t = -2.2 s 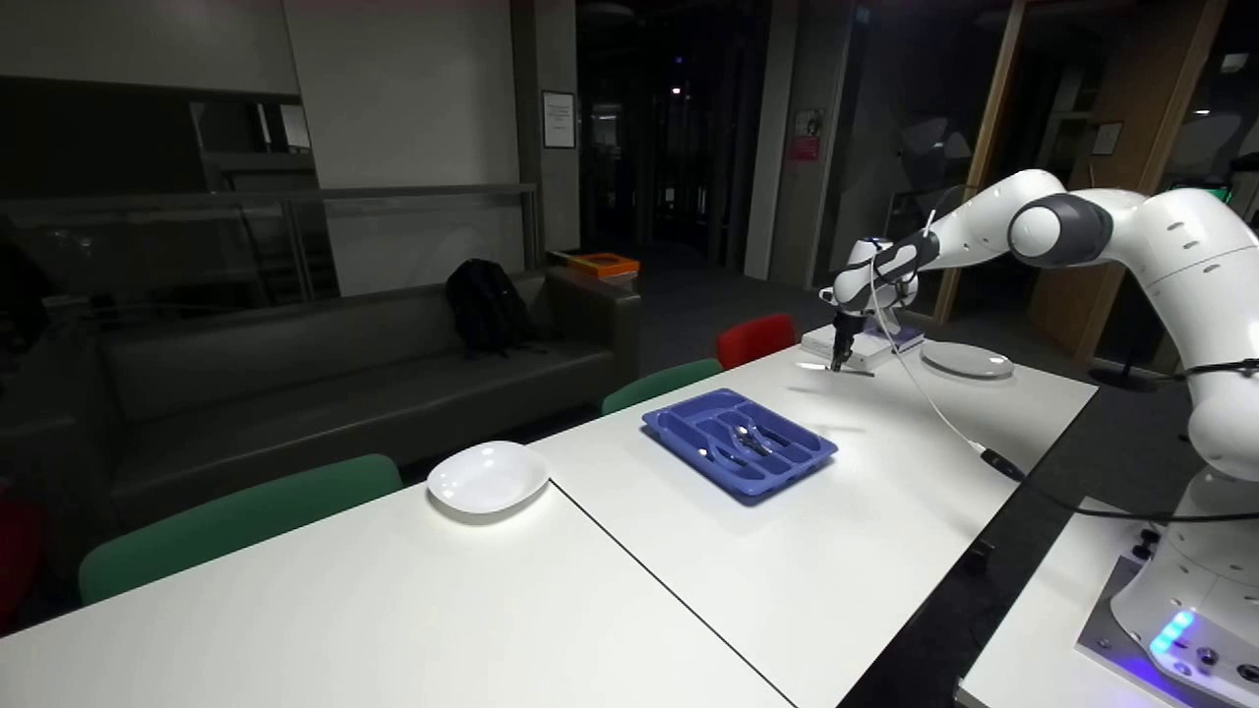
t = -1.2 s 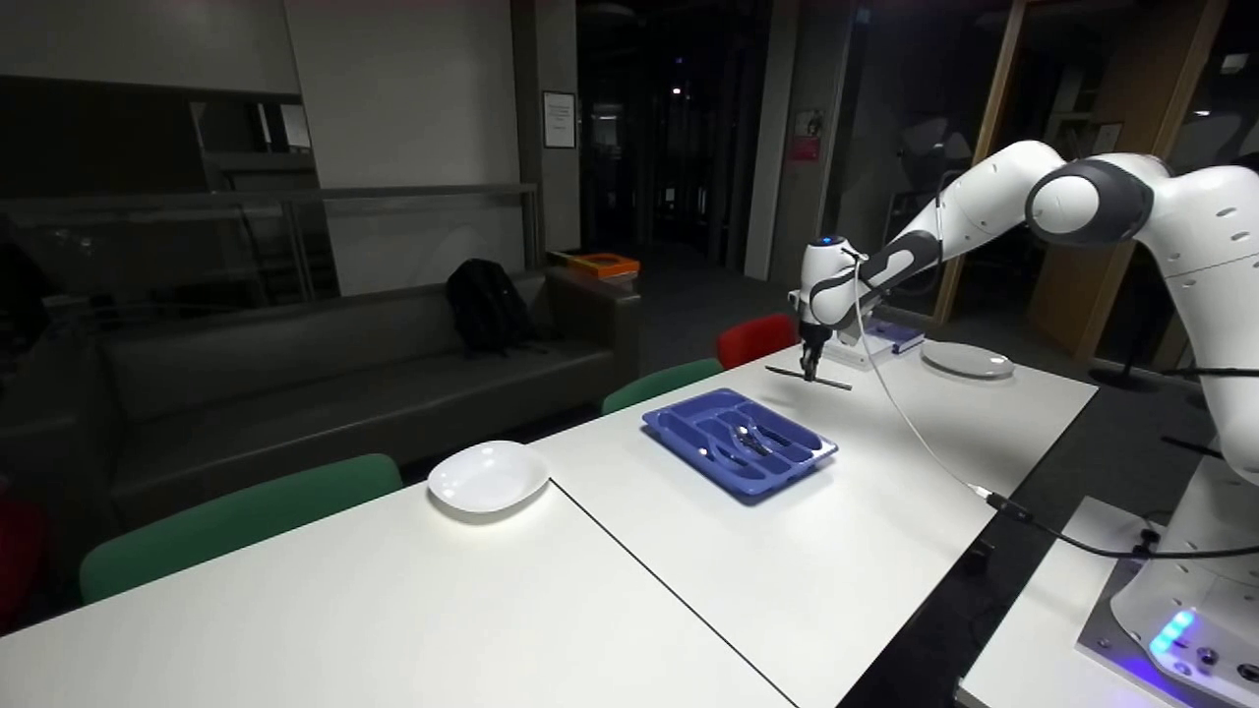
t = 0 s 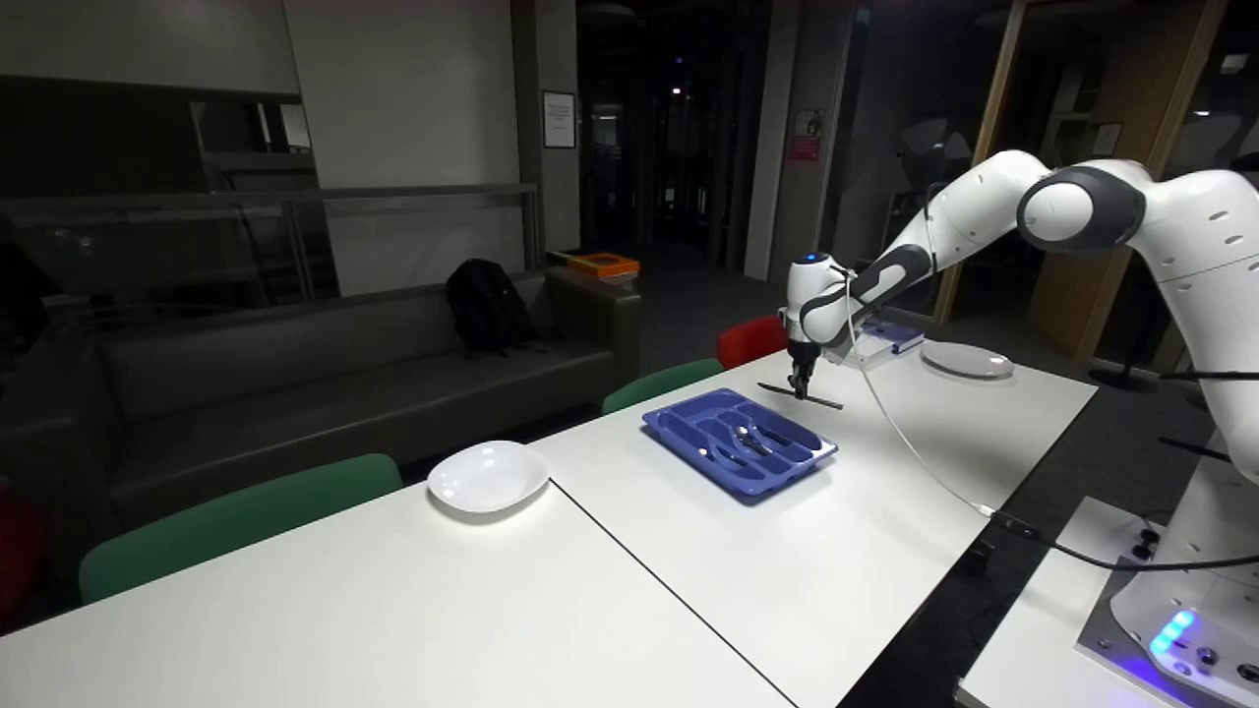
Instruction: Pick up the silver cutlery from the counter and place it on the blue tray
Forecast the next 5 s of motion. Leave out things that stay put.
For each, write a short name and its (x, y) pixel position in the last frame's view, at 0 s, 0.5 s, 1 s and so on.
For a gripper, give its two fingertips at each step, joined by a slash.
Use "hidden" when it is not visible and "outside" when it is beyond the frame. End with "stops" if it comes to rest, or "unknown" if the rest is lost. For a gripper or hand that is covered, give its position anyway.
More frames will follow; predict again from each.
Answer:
silver knife: (801, 395) (788, 401) (781, 403) stops
gripper: (802, 395)/(800, 397) (789, 399)/(787, 402) (781, 400)/(778, 403) stops

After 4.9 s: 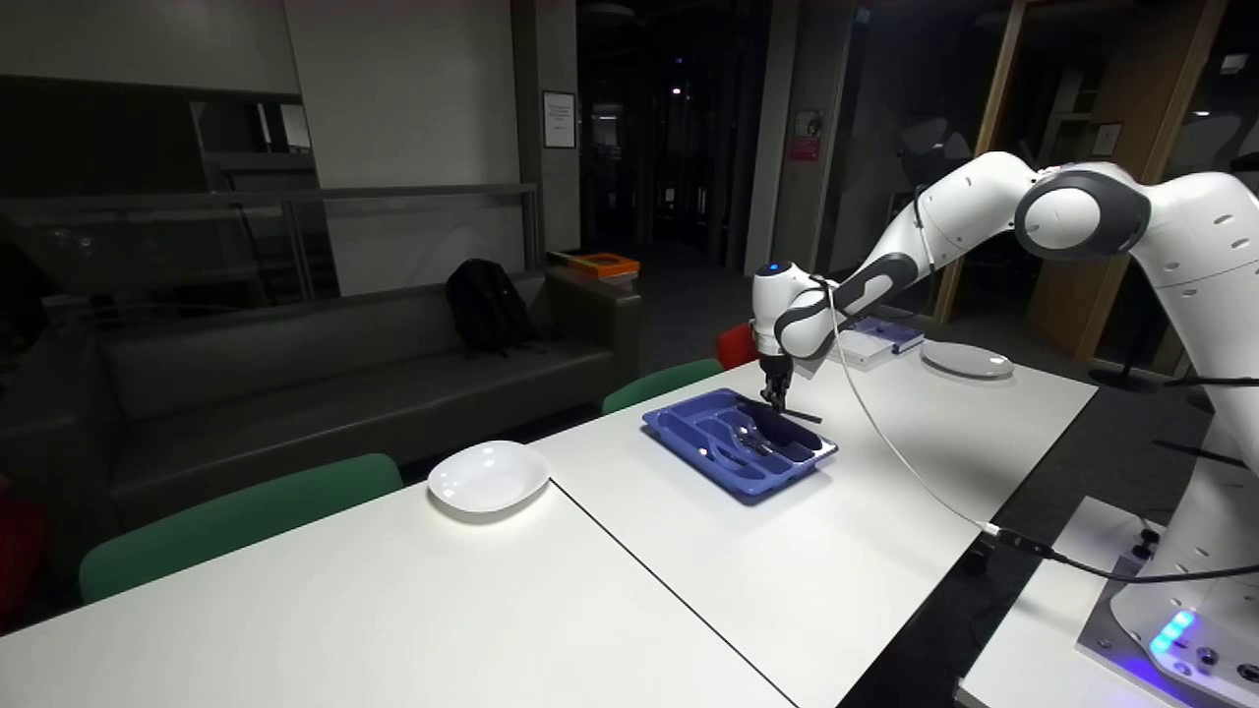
silver knife: (779, 409) (779, 409) (779, 409) (778, 410) (763, 425) (749, 425) (746, 425) (744, 427) (743, 431) (742, 435) (741, 442)
gripper: (780, 409)/(777, 412) (780, 409)/(777, 412) (780, 409)/(777, 412) (780, 409)/(778, 412) (770, 427)/(767, 430) (751, 424)/(748, 427) (747, 423)/(744, 426) (748, 426)/(744, 429) (747, 429)/(743, 432) (746, 435)/(743, 438) (748, 442)/(745, 445)

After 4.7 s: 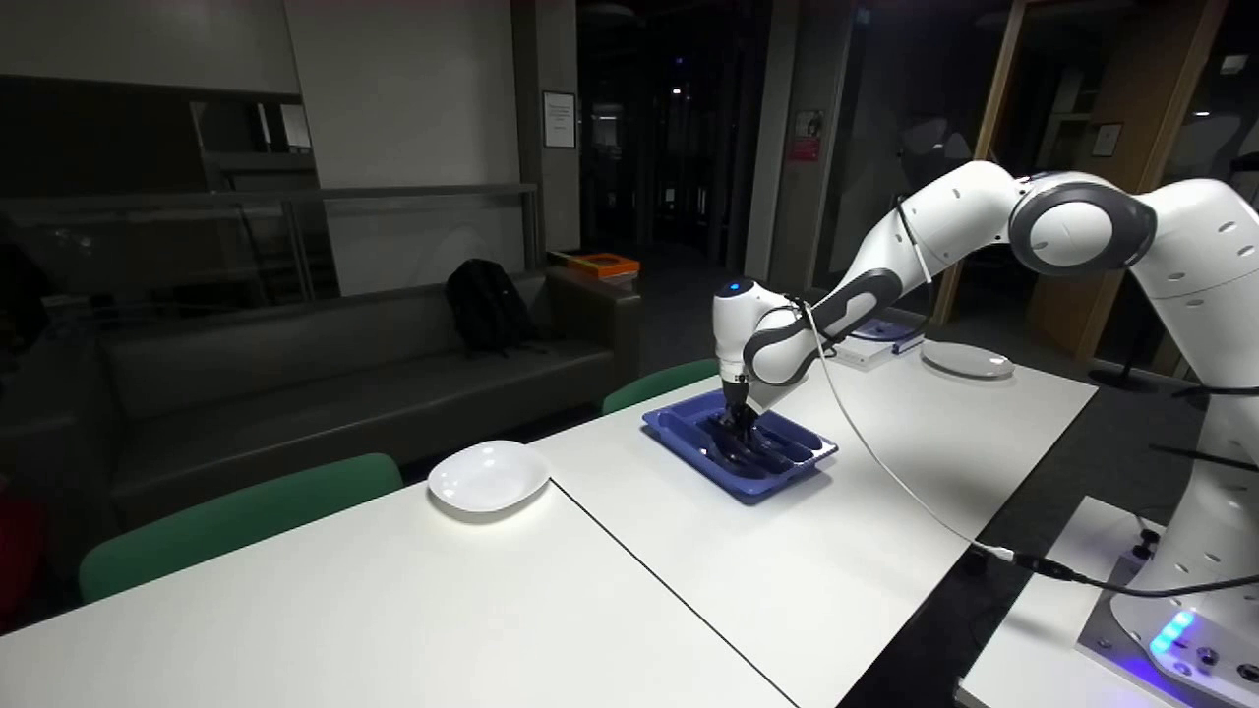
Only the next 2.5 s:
gripper: (747, 438)/(743, 441) (750, 447)/(746, 450) (755, 444)/(742, 454) (756, 418)/(729, 439) (764, 383)/(738, 402) (772, 364)/(747, 380)

